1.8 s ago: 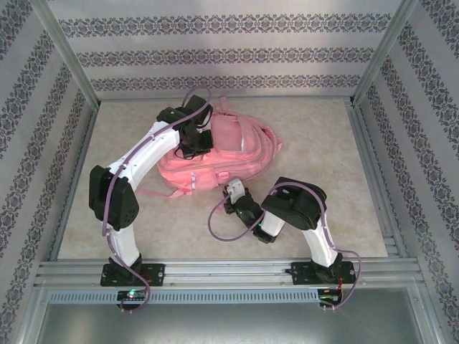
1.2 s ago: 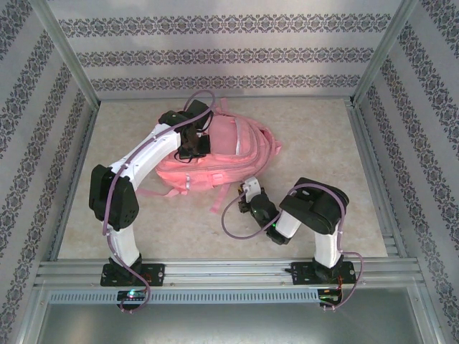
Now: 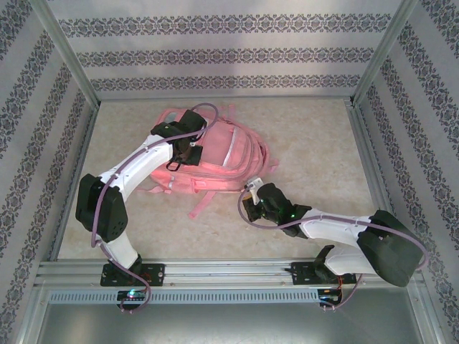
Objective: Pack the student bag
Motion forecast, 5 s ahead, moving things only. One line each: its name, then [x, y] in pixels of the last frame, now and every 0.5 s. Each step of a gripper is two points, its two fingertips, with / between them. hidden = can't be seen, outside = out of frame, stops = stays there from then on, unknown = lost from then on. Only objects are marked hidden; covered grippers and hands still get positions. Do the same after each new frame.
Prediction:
pink backpack: [208, 150] [208, 152] [207, 150] [205, 147] [202, 144] stops
robot's left gripper: [189, 158]/[189, 159] [189, 162]/[189, 163] [187, 161]/[187, 161] [186, 149]/[186, 149] [168, 142]/[180, 143] [182, 186]/[193, 178] [198, 184]/[206, 175] [200, 189]/[208, 181] [204, 187]/[206, 185] [204, 185]/[204, 184] [201, 185]/[201, 185]
robot's right gripper: [245, 200]/[245, 200] [247, 197]/[247, 197] [259, 192]/[259, 192] [249, 197]/[249, 197] [221, 203]/[221, 202] [218, 202]/[219, 202] [219, 202]/[219, 202] [219, 201]/[219, 201] [220, 202]/[220, 201] [228, 201]/[229, 200] [238, 195]/[239, 195]

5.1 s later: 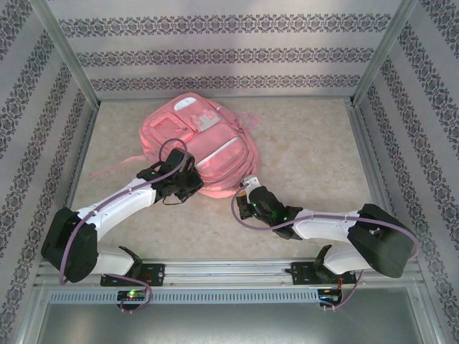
pink backpack: [200, 145] [196, 148] [189, 154] [185, 155] [181, 156] stops
robot's left gripper: [200, 185]/[201, 185] [188, 189]/[188, 188] [164, 191]/[164, 191] [138, 189]/[147, 182] [175, 199]/[188, 196] [168, 204]/[182, 194] [177, 197]/[184, 189] [173, 198]/[179, 189] [172, 193]/[174, 190] [171, 189]/[171, 189] [167, 196]/[172, 187]
robot's right gripper: [239, 196]/[240, 196] [247, 193]/[248, 193] [237, 196]/[238, 196] [207, 210]/[207, 210] [201, 208]/[201, 208] [201, 208]/[201, 208] [200, 208]/[201, 208] [200, 208]/[200, 208] [198, 209]/[199, 209] [202, 208]/[203, 208] [209, 204]/[209, 204]

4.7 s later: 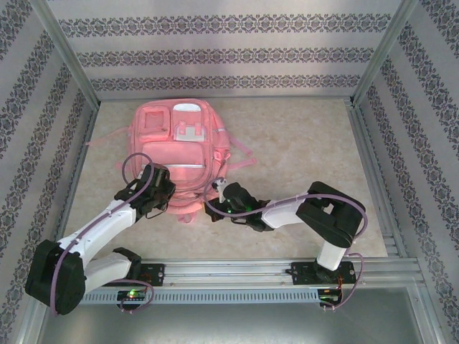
robot's left gripper: [170, 189]/[170, 188] [170, 203]/[175, 192] [166, 215]/[171, 204] [169, 208]/[173, 199] [169, 203]/[173, 194] [167, 208]/[172, 197] [169, 201]/[169, 200] [165, 196]/[166, 195] [161, 199]/[162, 198] stops
robot's right gripper: [206, 205]/[206, 205] [209, 204]/[209, 204] [208, 204]/[208, 204] [208, 204]/[208, 204] [207, 204]/[207, 204] [206, 204]/[207, 204] [209, 204]/[209, 204] [211, 201]/[212, 201] [225, 205]/[226, 205] [186, 191]/[199, 186] [185, 192]/[197, 189]

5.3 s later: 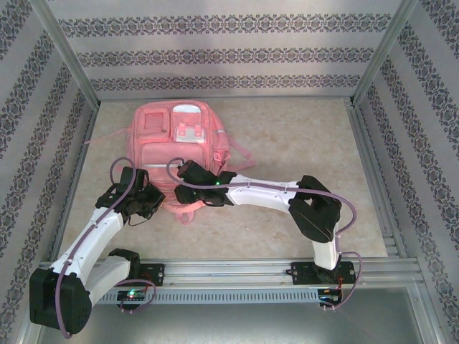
pink backpack: [178, 156] [178, 156] [178, 156] [178, 156] [178, 155] [178, 155] [178, 154] [177, 153] [186, 154] [198, 155] [198, 156]
robot's left gripper: [162, 200]/[163, 199] [163, 201]/[163, 200] [163, 201]/[163, 200] [162, 201]/[163, 200] [162, 201]/[163, 200] [163, 200]/[164, 199] [164, 199]/[164, 198] [163, 198]/[163, 197] [163, 195]/[164, 194] [152, 193]/[161, 187] [174, 188]/[189, 187]
robot's right gripper: [181, 193]/[191, 190] [192, 190]/[194, 189] [193, 196]/[196, 195] [193, 199]/[198, 198] [197, 198]/[198, 198] [203, 197]/[203, 196] [209, 192]/[210, 192] [217, 184]/[217, 184] [224, 183]/[225, 182] [224, 197]/[225, 197] [223, 201]/[223, 201]

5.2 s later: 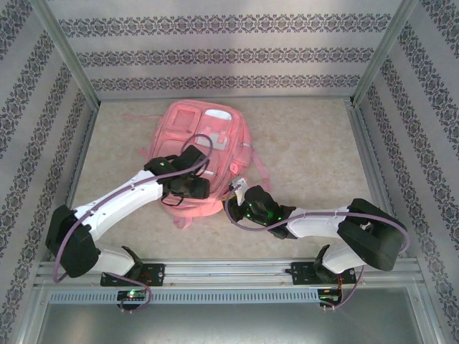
robot's left gripper: [189, 190]/[204, 192] [199, 190]/[213, 199] [211, 195]/[213, 196] [214, 194]/[214, 194] [203, 195]/[215, 193] [188, 209]/[195, 193] [194, 215]/[200, 197] [191, 200]/[191, 200] [182, 201]/[182, 200] [181, 203]/[181, 202] [204, 205]/[205, 204]
robot's right gripper: [223, 201]/[223, 200] [223, 198]/[224, 198] [226, 196]/[226, 196] [230, 193]/[231, 193] [232, 192]/[232, 192] [233, 191]/[234, 191] [232, 192]/[232, 192] [229, 193]/[230, 193] [229, 190]/[229, 190] [244, 177]/[245, 177] [249, 172]/[264, 172]

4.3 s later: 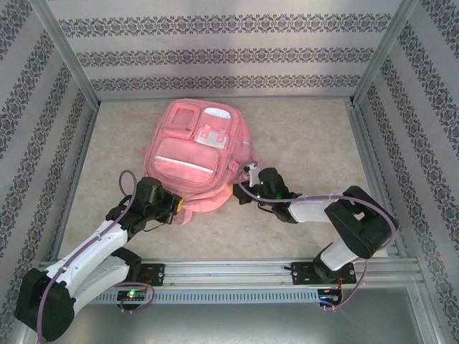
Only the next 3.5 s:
pink backpack: [196, 154] [203, 154] [209, 154] stops
robot's left gripper: [181, 202]/[181, 201] [185, 206]/[185, 205] [212, 214]/[228, 199] [159, 169]/[187, 171] [127, 178]/[153, 177] [129, 157]/[154, 155] [128, 172]/[153, 170] [128, 167]/[153, 165]
robot's right gripper: [233, 186]/[234, 185] [245, 170]/[255, 171] [267, 163]/[290, 164] [295, 159]/[322, 162] [313, 165]/[337, 171] [299, 154]/[323, 156] [302, 159]/[326, 161] [304, 158]/[328, 161]

